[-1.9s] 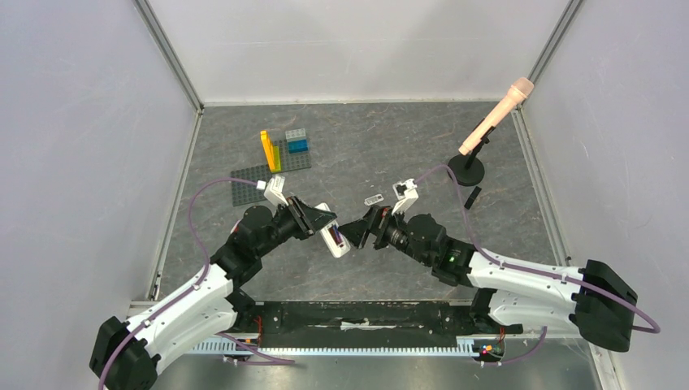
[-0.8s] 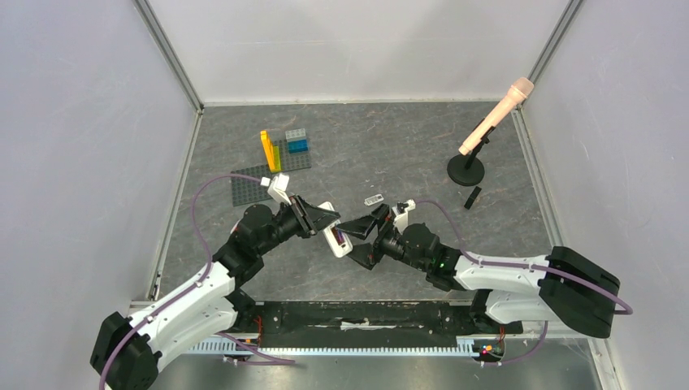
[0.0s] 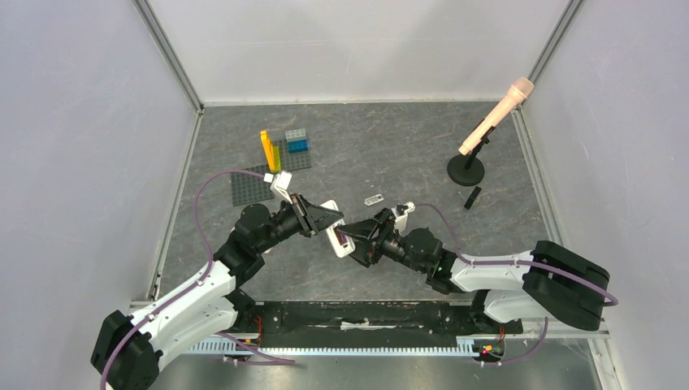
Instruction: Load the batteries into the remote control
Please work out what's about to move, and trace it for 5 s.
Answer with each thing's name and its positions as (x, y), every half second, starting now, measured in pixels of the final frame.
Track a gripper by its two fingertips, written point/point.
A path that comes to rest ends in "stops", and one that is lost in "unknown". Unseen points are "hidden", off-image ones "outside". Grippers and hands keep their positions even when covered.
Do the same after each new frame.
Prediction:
robot's left gripper: (339, 213)/(342, 213) (341, 214)/(343, 215) (341, 212)/(343, 213) (335, 217)/(338, 217) (325, 216)/(328, 216) (326, 217)/(329, 217) (327, 218)/(330, 218) (327, 218)/(330, 218) (330, 217)/(333, 217) (344, 219)/(345, 221) (340, 215)/(340, 215)
robot's right gripper: (339, 228)/(339, 244) (338, 228)/(338, 245) (338, 233)/(337, 244) (345, 233)/(346, 251) (393, 219)/(420, 221) (393, 222)/(415, 213) (399, 224)/(408, 220) (397, 223)/(397, 223) (370, 229)/(370, 229) (361, 259)/(361, 258) (342, 228)/(342, 228)

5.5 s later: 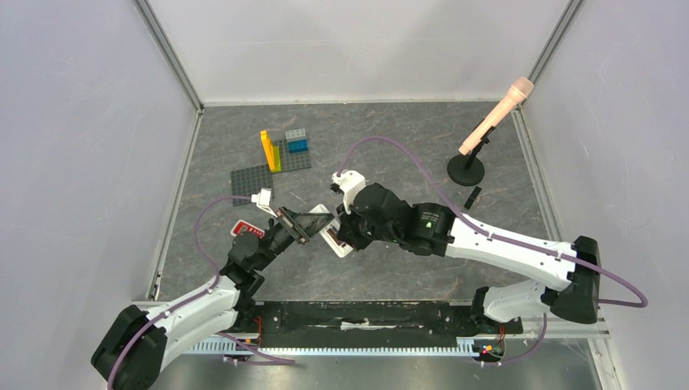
white remote control: (331, 231) (326, 232) (325, 233) (323, 231) (322, 226) (320, 223) stops
robot's left gripper: (331, 214)/(332, 213) (328, 216)/(329, 216) (327, 216)/(328, 216) (325, 215)/(325, 214) (319, 209)/(318, 208) (316, 206)/(314, 204) stops
robot's right gripper: (339, 234)/(340, 234) (337, 242)/(337, 242) (335, 242)/(338, 239) (332, 240)/(344, 230) (348, 237)/(374, 226) (333, 234)/(347, 231) (328, 231)/(338, 233) (326, 226)/(337, 230) (325, 227)/(331, 229) (326, 229)/(332, 232) (329, 228)/(344, 233)

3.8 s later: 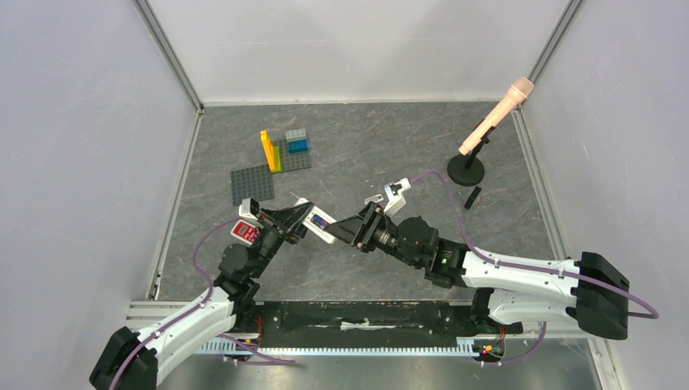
white remote control: (318, 221) (317, 223) (316, 225) (315, 226) (314, 227) (314, 228) (317, 235) (317, 240) (319, 240) hidden (344, 268)
robot's left gripper: (315, 205)/(312, 202) (312, 203)/(310, 202) (311, 207)/(310, 205) (312, 209)/(311, 208) (313, 210)/(313, 209) (313, 210)/(312, 209) (316, 217)/(316, 216) (320, 221)/(320, 221) (319, 222)/(320, 221) (298, 221)/(304, 212) (276, 236)/(287, 223)
robot's right gripper: (326, 226)/(333, 229) (323, 227)/(329, 230) (326, 231)/(339, 235) (328, 224)/(344, 228) (322, 235)/(330, 236) (318, 233)/(331, 234) (331, 229)/(350, 222) (313, 260)/(331, 233) (323, 255)/(334, 240) (337, 254)/(347, 239) (358, 279)/(361, 262)

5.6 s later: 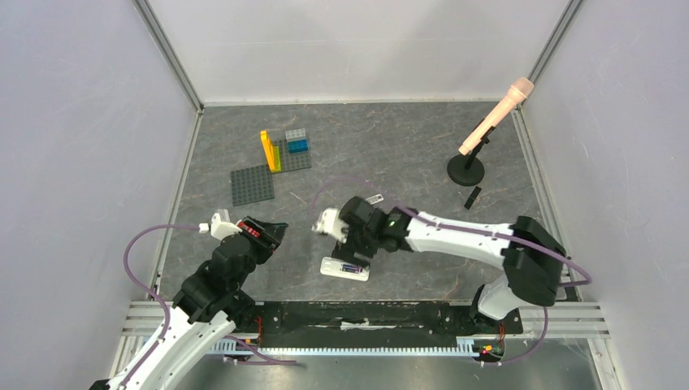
small grey battery cover: (374, 199) hidden hidden hidden (371, 200) (371, 200) (377, 214) (386, 234) (385, 241) (382, 243) (363, 256)
robot's right gripper: (355, 261)/(362, 235) (352, 203)/(362, 197) (359, 202)/(375, 196) (360, 196)/(376, 201) (367, 196)/(379, 204) (370, 194)/(376, 197) (371, 198)/(377, 200) (382, 232)/(387, 229) (380, 247)/(393, 235) (383, 245)/(388, 241) (376, 262)/(379, 256)

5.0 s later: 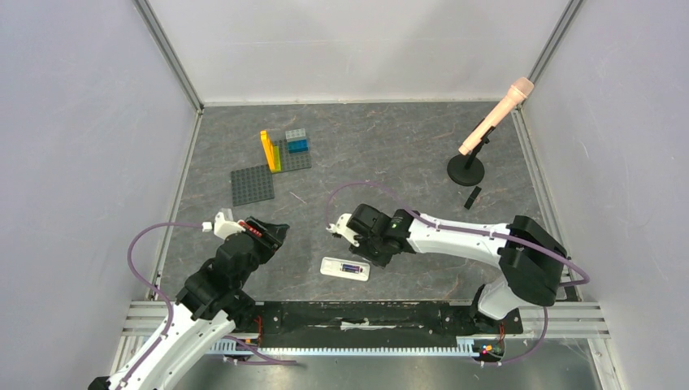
small grey battery cover: (362, 256) hidden hidden hidden hidden hidden hidden hidden hidden hidden (351, 266)
robot's left gripper: (276, 237)/(286, 225) (291, 251)/(304, 240) (289, 248)/(298, 237) (290, 247)/(299, 236) (290, 247)/(298, 236) (289, 247)/(298, 236) (289, 247)/(298, 236) (289, 247)/(297, 236) (288, 247)/(297, 236) (288, 248)/(297, 237) (301, 255)/(308, 246)
robot's right gripper: (375, 263)/(378, 257) (356, 271)/(357, 265) (358, 271)/(359, 264) (354, 269)/(356, 263) (356, 271)/(357, 264) (354, 271)/(355, 265) (355, 272)/(356, 265) (354, 271)/(355, 265) (353, 275)/(355, 264) (349, 275)/(353, 254) (362, 257)/(375, 249)

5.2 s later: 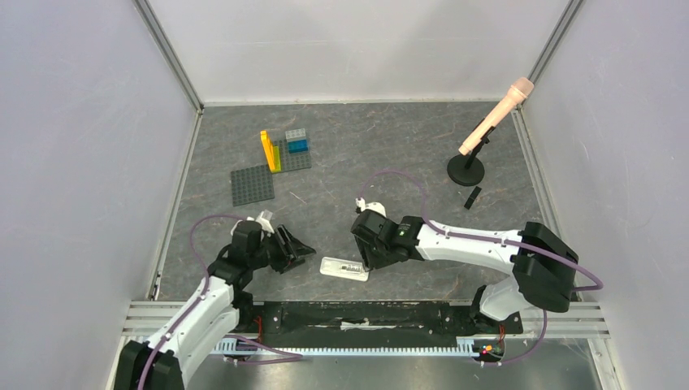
robot's left gripper: (305, 259)/(314, 251) (310, 266)/(319, 259) (313, 265)/(321, 260) (319, 267)/(323, 264) stops
robot's right gripper: (365, 265)/(377, 262) (356, 263)/(367, 263) (357, 265)/(364, 266) (358, 267)/(362, 268) (359, 268)/(361, 269) (359, 268)/(361, 269) (359, 270)/(361, 270) (359, 270)/(360, 270) (359, 270)/(360, 270) (357, 270)/(359, 271) (356, 276)/(358, 276)

